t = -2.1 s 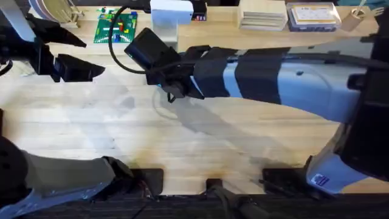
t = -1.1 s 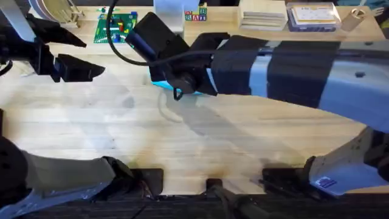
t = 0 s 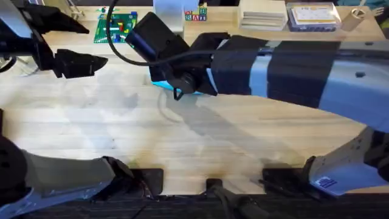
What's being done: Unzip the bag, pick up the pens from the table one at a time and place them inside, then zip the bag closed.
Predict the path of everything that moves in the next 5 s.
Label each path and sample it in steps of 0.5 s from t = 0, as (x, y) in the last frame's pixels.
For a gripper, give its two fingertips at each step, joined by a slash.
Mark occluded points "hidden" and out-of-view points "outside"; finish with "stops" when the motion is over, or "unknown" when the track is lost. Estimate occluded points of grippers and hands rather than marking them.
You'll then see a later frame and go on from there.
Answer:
robot's left gripper: (88, 31)/(106, 55) (108, 34)/(120, 58) (134, 40)/(140, 64) (153, 50)/(156, 72) (155, 59)/(156, 64) (155, 61)/(155, 61) stops
robot's right gripper: (166, 61)/(166, 61) (166, 61)/(166, 61) (166, 61)/(166, 61) (166, 61)/(166, 61) (166, 61)/(166, 61) (168, 64)/(168, 64) (174, 65)/(174, 65) (185, 62)/(185, 62) (202, 67)/(202, 67) (215, 68)/(215, 68) (225, 69)/(225, 69)

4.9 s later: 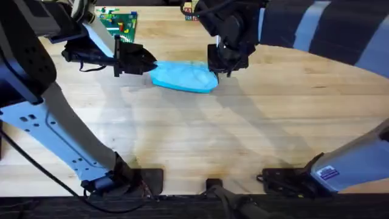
robot's left gripper: (156, 62)/(156, 62) (157, 62)/(157, 62) (160, 60)/(160, 60) (160, 60)/(160, 60) (156, 60)/(156, 60) (156, 60)/(156, 60) (156, 60)/(156, 60) (156, 60)/(156, 60) (155, 48)/(158, 70) (155, 48)/(158, 70) (152, 41)/(154, 68)
robot's right gripper: (224, 69)/(224, 69) (231, 69)/(231, 69) (239, 69)/(239, 69) (256, 72)/(257, 72) (267, 75)/(267, 75) (279, 55)/(279, 55) (274, 41)/(276, 41) (259, 42)/(290, 38) stops

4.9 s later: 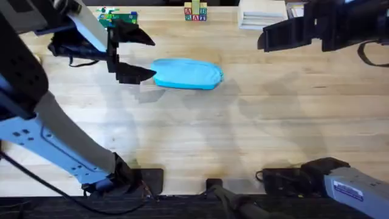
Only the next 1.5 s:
robot's left gripper: (153, 43)/(156, 69) (148, 38)/(150, 70) (138, 42)/(145, 74) (126, 51)/(142, 74)

